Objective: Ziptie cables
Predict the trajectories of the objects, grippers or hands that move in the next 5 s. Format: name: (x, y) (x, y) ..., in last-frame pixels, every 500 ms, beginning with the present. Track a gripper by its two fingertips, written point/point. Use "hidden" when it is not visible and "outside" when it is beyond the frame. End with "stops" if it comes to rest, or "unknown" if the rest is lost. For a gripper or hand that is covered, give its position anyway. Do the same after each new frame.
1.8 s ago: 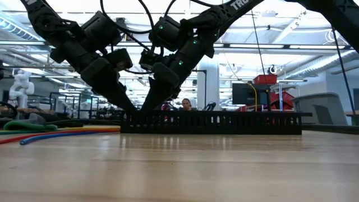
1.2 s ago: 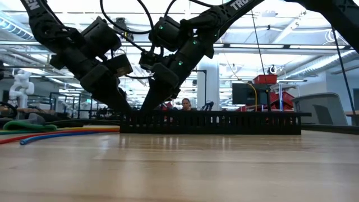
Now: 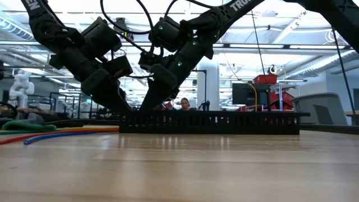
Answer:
black slotted cable duct: (210, 122) (209, 122) (207, 122) (205, 122) stops
robot's left gripper: (135, 119)/(132, 117) (135, 118)/(132, 117) (134, 119)/(131, 118) (138, 115)/(134, 115) (139, 115)/(133, 115) (121, 119)/(107, 118) (121, 112)/(113, 106) (120, 116)/(112, 113) (125, 115)/(120, 114) (129, 119)/(127, 116) (126, 121)/(125, 118)
robot's right gripper: (142, 117)/(146, 118) (138, 114)/(142, 115) (136, 112)/(139, 114) stops

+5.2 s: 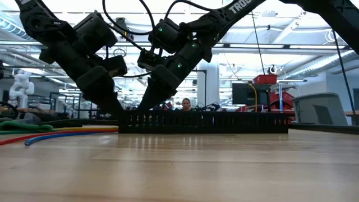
black slotted cable duct: (204, 122) (204, 122) (203, 122) (202, 121) (202, 121) (201, 122) (210, 122) stops
red cable: (58, 133) (60, 133) (62, 133) (65, 132) (62, 133) (58, 133) (63, 133) stops
blue cable: (68, 135) (71, 134) (74, 134) (76, 134) (74, 134) (71, 135) (76, 134) stops
black cable: (75, 121) (76, 121) (77, 121) (77, 121) (76, 121) (73, 121) (80, 121) stops
robot's left gripper: (126, 120)/(126, 118) (127, 119)/(127, 117) (130, 117)/(129, 116) (130, 117)/(130, 116) (132, 115)/(128, 112) (126, 116)/(117, 109) (112, 102)/(101, 100) (118, 95)/(108, 85) (117, 112)/(108, 108) (131, 119)/(129, 113) (131, 122)/(130, 116)
robot's right gripper: (138, 112)/(139, 113) (139, 113)/(141, 113) (135, 110)/(137, 111) (133, 109)/(134, 109) (131, 112)/(132, 112) (133, 114)/(134, 114) (141, 120)/(142, 121) (146, 124)/(147, 124) (145, 124)/(146, 124) stops

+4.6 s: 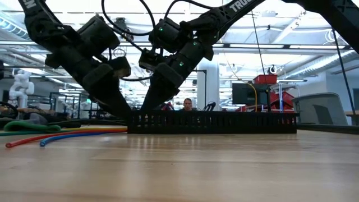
robot's left gripper: (132, 121)/(131, 115) (131, 122)/(130, 117) (127, 125)/(126, 122) (127, 124)/(127, 118) (130, 124)/(129, 119) (131, 125)/(131, 121) (132, 123)/(132, 120) (132, 124)/(132, 121) (135, 121)/(132, 118) (115, 105)/(103, 96) (105, 132)/(99, 127)
robot's right gripper: (144, 123)/(145, 124) (143, 123)/(144, 123) (143, 123)/(144, 123) (143, 122)/(144, 123) (143, 122)/(144, 123) (143, 122)/(144, 123) (137, 118)/(138, 119) (136, 117)/(138, 118) stops

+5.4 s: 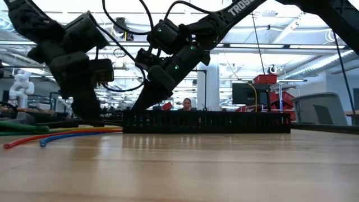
red cable: (62, 133) (62, 133) (62, 133) (62, 133) (65, 133) (71, 133) (69, 133) (73, 132) (78, 132) stops
blue cable: (77, 135) (77, 135) (77, 135) (77, 135) (80, 135) (84, 135) (83, 135) (85, 134) (88, 134) stops
robot's left gripper: (103, 130)/(99, 114) (107, 109)/(104, 104) (108, 108)/(108, 108) (115, 129)/(115, 129) (122, 132)/(122, 132) (129, 132)/(129, 132) (120, 131)/(120, 131) (99, 121)/(99, 121) (99, 112)/(99, 112) (98, 113)/(98, 113) (120, 100)/(120, 100)
robot's right gripper: (134, 116)/(136, 117) (134, 116)/(136, 117) (134, 116)/(136, 116) (133, 116)/(136, 116) (133, 116)/(136, 116) (133, 115)/(135, 116) (134, 116)/(136, 116) (133, 113)/(134, 113) (134, 113)/(138, 114) (129, 83)/(132, 84) (209, 62)/(210, 63)

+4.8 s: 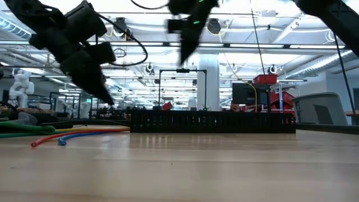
black slotted cable duct: (213, 122) (213, 122) (213, 122) (216, 122) (219, 122) (222, 123) (233, 123) (239, 124) stops
red cable: (79, 132) (79, 132) (79, 132) (75, 132) (72, 132) (61, 134) (59, 134) (58, 134) stops
blue cable: (88, 134) (88, 134) (88, 134) (85, 134) (82, 135) (56, 138) (53, 139) (50, 139) (48, 139) stops
green cable: (30, 130) (30, 130) (30, 130) (29, 130) (27, 131) (20, 131) (20, 131) (19, 131) (17, 131) stops
yellow cable: (82, 130) (82, 130) (82, 130) (81, 130) (80, 130) (73, 131) (71, 131) (70, 131) (68, 131) stops
black cable: (81, 122) (81, 122) (81, 122) (79, 122) (77, 122) (68, 122) (67, 122) (66, 123) (64, 123) stops
robot's left gripper: (111, 105)/(111, 105) (135, 84)/(135, 84) (170, 91)/(170, 91) (197, 108)/(197, 108) (192, 122)/(192, 122) (180, 132)/(180, 132) (168, 134)/(168, 134) (167, 135)/(167, 135) (167, 137)/(167, 137) (165, 109)/(165, 109) outside
robot's right gripper: (172, 67)/(173, 68) (233, 77)/(233, 77) (255, 106)/(255, 106) (264, 123)/(264, 123) (265, 131)/(265, 131) (271, 132)/(271, 132) (278, 134)/(278, 134) (285, 138)/(285, 138) (286, 138)/(286, 138) (290, 125)/(290, 125) (240, 13)/(240, 13)

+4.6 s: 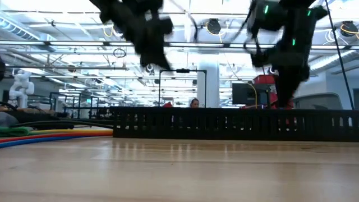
black cable: (62, 123) (62, 123) (62, 123) (62, 123) (62, 123) (62, 123) (62, 123) (62, 123) (62, 131) stops
robot's left gripper: (171, 80)/(171, 80) outside (109, 15)/(109, 15) (111, 22)/(111, 22) (115, 29)/(115, 29) (92, 115)/(92, 115) (84, 127)/(84, 127) stops
robot's right gripper: (283, 112)/(283, 112) outside outside (263, 19)/(263, 19) (276, 15)/(276, 15) (293, 112)/(293, 112) (293, 116)/(293, 116) stops

